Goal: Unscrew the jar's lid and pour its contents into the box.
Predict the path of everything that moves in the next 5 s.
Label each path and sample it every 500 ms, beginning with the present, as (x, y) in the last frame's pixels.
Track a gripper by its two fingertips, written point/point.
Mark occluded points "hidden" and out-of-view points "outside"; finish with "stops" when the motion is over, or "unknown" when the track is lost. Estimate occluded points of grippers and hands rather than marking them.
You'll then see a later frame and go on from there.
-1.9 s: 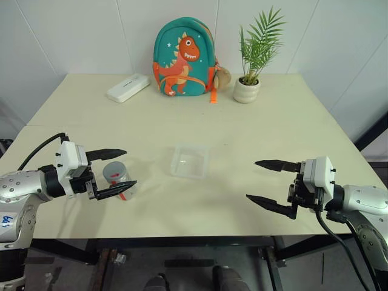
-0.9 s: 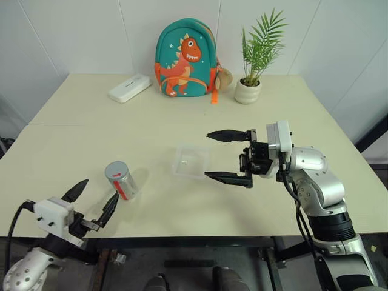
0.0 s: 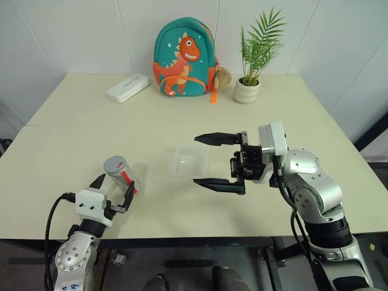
left gripper: (105, 173)/(134, 181) (110, 178)/(140, 183) (110, 174)/(141, 176) (110, 168)/(142, 168) (111, 165)/(137, 163) (110, 165)/(135, 163) (114, 166)/(143, 170) (115, 165)/(145, 172) (107, 163)/(136, 168) (107, 165)/(138, 165) (111, 164)/(136, 163)
right gripper: (194, 139)/(193, 180) (192, 141)/(191, 182) (191, 143)/(191, 184) (189, 145)/(190, 186) (190, 149)/(191, 187) (191, 153)/(192, 191) (191, 151)/(190, 188) (189, 151)/(187, 186) (190, 152)/(188, 187) stops

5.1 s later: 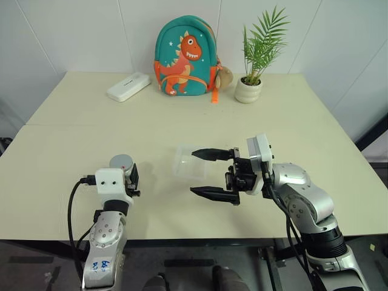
silver jar with red stripe: (124, 175) (125, 153) (174, 159) (174, 160) (175, 161) (186, 167) (182, 164) (176, 158) stops
gray lid with red arrow: (121, 164) (121, 139) (173, 144) (173, 145) (173, 145) (188, 151) (183, 148) (176, 142) (178, 141) (177, 142) (175, 142)
left gripper: (112, 164)/(135, 162) (119, 140)/(140, 147) (181, 145)/(188, 161) (181, 146)/(189, 162) (182, 147)/(189, 162) (195, 154)/(201, 174) (190, 151)/(197, 169) (184, 144)/(190, 161) stops
right gripper: (192, 153)/(190, 189) (190, 138)/(181, 166) (178, 115)/(161, 141) (173, 130)/(159, 156) (173, 133)/(162, 151) (181, 138)/(184, 161) (179, 133)/(179, 160) (176, 126)/(172, 158) (173, 123)/(166, 152) (175, 123)/(168, 151) (170, 122)/(161, 150)

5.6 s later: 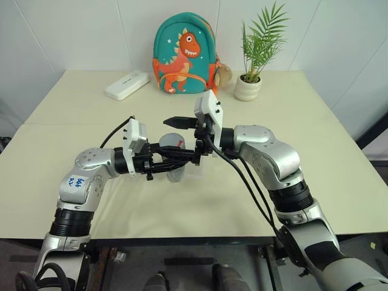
silver jar with red stripe: (174, 159) (174, 159) (174, 159) (173, 159) (175, 158) (175, 158) (174, 159) (174, 159) (174, 159) (174, 157) (171, 145)
gray lid with red arrow: (172, 143) (172, 143) (172, 143) (172, 143) (173, 142) (173, 142) (173, 143) (173, 143) (175, 137) (191, 119) (220, 137)
left gripper: (181, 145)/(188, 162) (180, 146)/(188, 162) (180, 146)/(188, 162) (180, 146)/(187, 162) (182, 145)/(189, 161) (182, 145)/(189, 160) (182, 145)/(189, 161) (182, 146)/(189, 162) (181, 145)/(188, 161) (181, 143)/(188, 158) (179, 132)/(186, 146)
right gripper: (163, 122)/(152, 150) (162, 123)/(152, 150) (162, 125)/(153, 151) (162, 127)/(153, 153) (164, 123)/(155, 149) (173, 124)/(166, 150) (170, 125)/(165, 151) (166, 127)/(162, 152) (167, 125)/(163, 143) (184, 106)/(178, 121) (204, 121)/(197, 140)

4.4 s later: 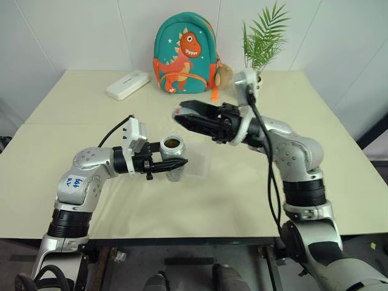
silver jar with red stripe: (174, 159) (172, 147) (170, 136) (168, 125) (170, 116) (189, 115) (183, 121) (158, 130) (118, 133) (87, 141) (84, 144)
gray lid with red arrow: (185, 116) (214, 133) (243, 151) (266, 165) (270, 166) hidden hidden hidden hidden hidden hidden
left gripper: (181, 145)/(188, 161) (179, 134)/(186, 149) (177, 123)/(184, 136) (175, 113)/(181, 126) (178, 118)/(184, 111) (195, 122)/(204, 113) (190, 126)/(198, 118) (161, 121)/(172, 134) (112, 125)/(129, 130) (75, 133)/(95, 132) (71, 142)/(101, 143)
right gripper: (179, 104)/(174, 118) (200, 118)/(193, 136) (220, 132)/(212, 154) (232, 145)/(222, 172) (235, 148)/(223, 173) (232, 151)/(219, 174) (232, 150)/(219, 172) (232, 153)/(219, 175) (227, 149)/(215, 172) (221, 142)/(209, 168) (219, 141)/(207, 168)

